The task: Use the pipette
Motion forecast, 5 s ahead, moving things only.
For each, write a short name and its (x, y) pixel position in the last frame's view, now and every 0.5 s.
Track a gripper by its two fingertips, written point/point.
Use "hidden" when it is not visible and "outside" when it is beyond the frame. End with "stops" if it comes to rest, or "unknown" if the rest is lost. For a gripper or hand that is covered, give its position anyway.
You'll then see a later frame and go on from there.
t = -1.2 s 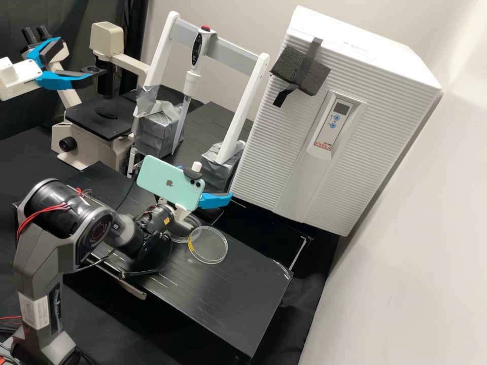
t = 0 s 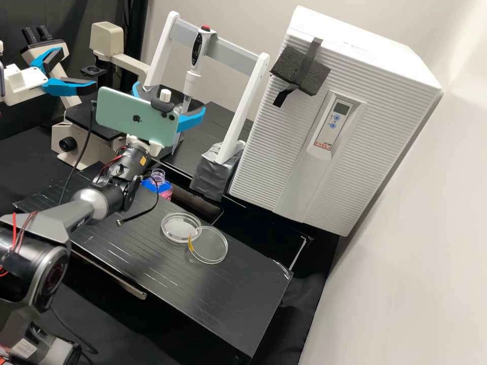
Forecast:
white electronic pipette: (192, 84) (192, 84) (192, 84) (192, 84) (192, 84) (192, 84) (192, 84) (192, 83) (194, 79) (195, 72) (189, 76)
robot's left gripper: (83, 85)/(52, 53) (83, 85)/(51, 54) (84, 87)/(52, 56) (88, 91)/(56, 61) (88, 91)/(56, 61) (88, 91)/(56, 61) (88, 91)/(56, 61) (88, 91)/(56, 61) (88, 93)/(56, 63) (88, 93)/(56, 63) (102, 121)/(76, 90)
robot's right gripper: (203, 114)/(139, 88) (215, 92)/(155, 67) (200, 77)/(183, 71) (203, 75)/(186, 69) (204, 76)/(186, 70) (204, 83)/(187, 77) (205, 82)/(188, 76) (205, 82)/(188, 76) (204, 80)/(187, 73) (208, 66)/(190, 58) (197, 86)/(179, 77)

